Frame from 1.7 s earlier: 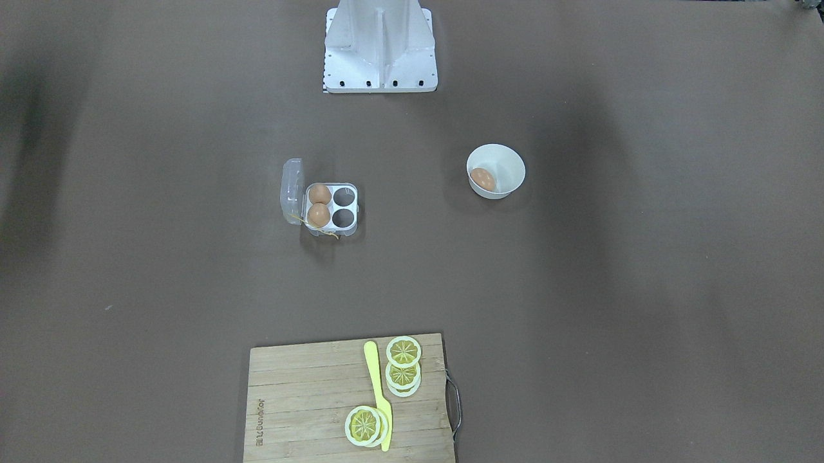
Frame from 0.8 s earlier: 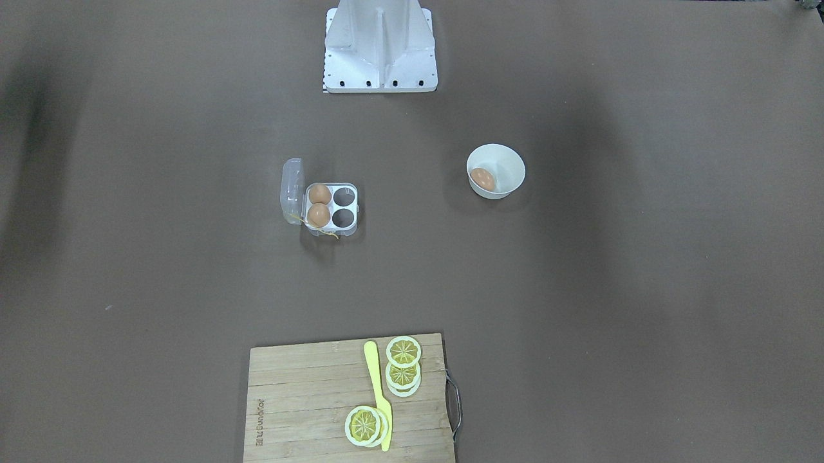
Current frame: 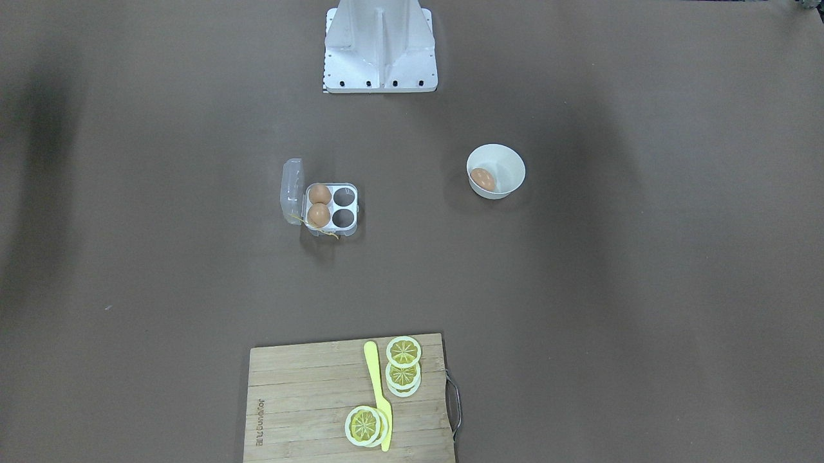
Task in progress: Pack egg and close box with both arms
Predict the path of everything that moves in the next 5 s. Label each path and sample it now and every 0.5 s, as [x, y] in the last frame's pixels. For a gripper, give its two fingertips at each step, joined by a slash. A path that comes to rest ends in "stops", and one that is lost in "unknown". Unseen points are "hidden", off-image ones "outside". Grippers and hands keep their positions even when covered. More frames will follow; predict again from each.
robot's left gripper: outside outside [818, 173]/[776, 170] [693, 161]/[657, 166] [585, 156]/[552, 169] [526, 149]/[497, 164] [497, 154]/[473, 168] [493, 163]/[476, 173] [495, 167]/[479, 177] [498, 172]/[481, 181] [501, 176]/[484, 185]
robot's right gripper: outside outside outside [43, 211]/outside [105, 206]/[53, 213] [159, 195]/[116, 203] [199, 185]/[162, 193] [211, 181]/[174, 191] stops

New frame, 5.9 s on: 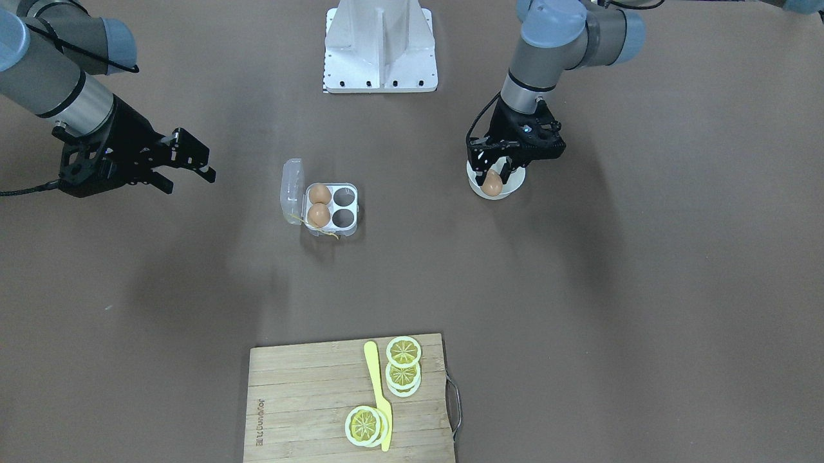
brown egg: [492, 184] [447, 184] [413, 183] [385, 183] [358, 182] [342, 182] [339, 184] [337, 187] [336, 189] [340, 192] [344, 194]
robot's left gripper: [501, 182]/[480, 183] [466, 189]/[445, 179] [406, 196]/[387, 180] [377, 200]/[363, 180] [355, 190]/[343, 170] [351, 195]/[339, 176] [347, 195]/[335, 176] [345, 197]/[333, 178] [341, 195]/[330, 177] [344, 196]/[328, 172] [336, 191]/[319, 165]

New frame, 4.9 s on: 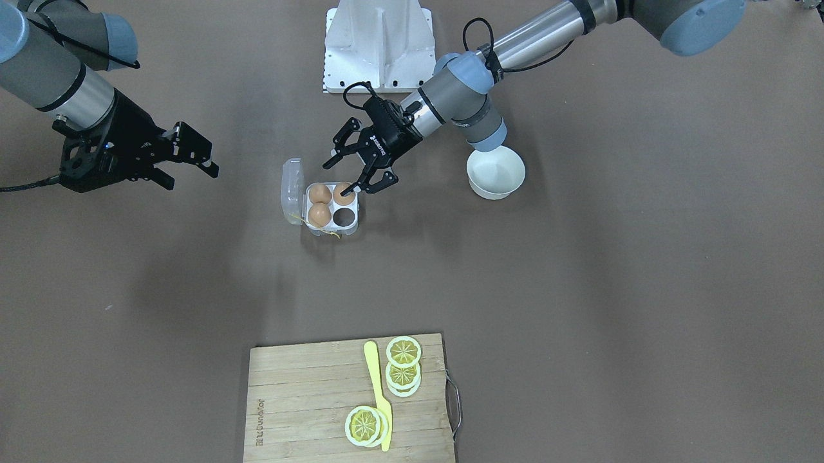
robot's left gripper: [338, 192]/[321, 166] [332, 190]/[311, 163] [365, 195]/[338, 168] [461, 208]/[432, 180] [540, 209]/[512, 183] [555, 211]/[528, 186] [571, 214]/[543, 189] [673, 234]/[645, 215] [798, 246]/[763, 230] outside/[821, 213] outside
robot's right gripper: [216, 175]/[175, 186] [216, 175]/[175, 186] [219, 175]/[180, 185] [231, 175]/[224, 177] [277, 187]/[277, 187] [311, 191]/[311, 191] [321, 191]/[321, 191] [278, 216]/[266, 217] [227, 239]/[178, 238] [152, 255]/[95, 254] [80, 261]/[15, 261]

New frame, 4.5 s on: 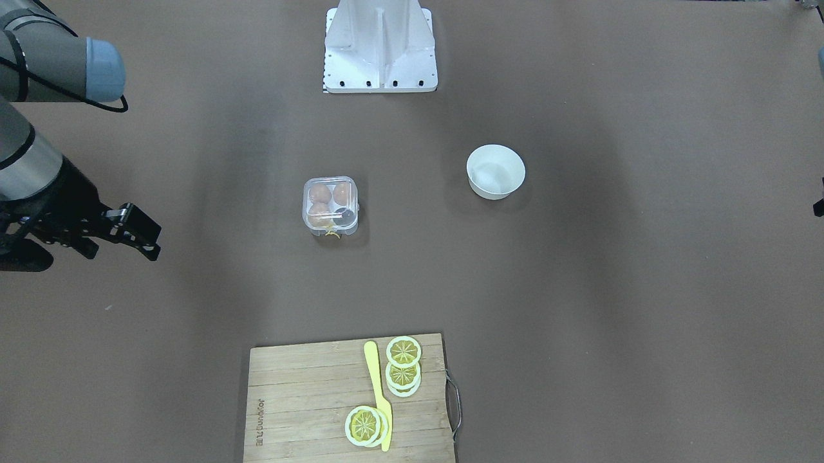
robot's left gripper: outside/[821, 212] outside outside outside outside stops
robot's right gripper: [150, 256]/[92, 254] [78, 261]/[13, 261] outside outside outside outside outside outside outside stops

